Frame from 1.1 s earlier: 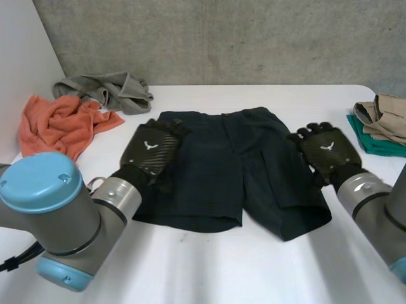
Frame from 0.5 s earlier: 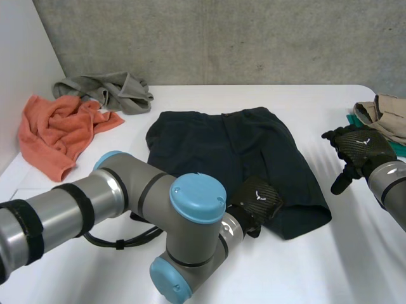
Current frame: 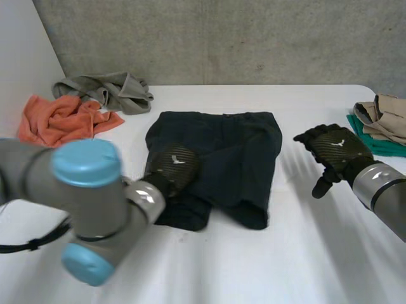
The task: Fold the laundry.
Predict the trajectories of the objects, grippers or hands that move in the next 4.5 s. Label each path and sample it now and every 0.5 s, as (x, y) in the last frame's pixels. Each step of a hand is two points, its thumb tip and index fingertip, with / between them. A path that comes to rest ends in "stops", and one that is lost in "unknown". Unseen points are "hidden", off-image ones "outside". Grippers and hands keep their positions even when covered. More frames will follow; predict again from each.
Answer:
dark navy shorts: (211, 168) (195, 167) (196, 166) (191, 164) (174, 161) (213, 134) (214, 110) (202, 89) (208, 115) (215, 140)
left robot hand: (185, 184)/(195, 168) (149, 197)/(167, 162) (185, 212)/(201, 168) (177, 183)/(186, 165) (157, 139)/(167, 122) (119, 95)/(129, 84) (120, 66)/(128, 55) (118, 77)/(125, 66) (130, 125)/(138, 113) (142, 173)/(150, 159)
right robot hand: (317, 194)/(294, 139) (300, 194)/(274, 142) (299, 188)/(276, 137) (285, 171)/(267, 133) (259, 152)/(251, 137) (317, 82)/(306, 68) (299, 81)/(290, 68) (295, 96)/(285, 81) (292, 133)/(279, 116) (288, 170)/(274, 152)

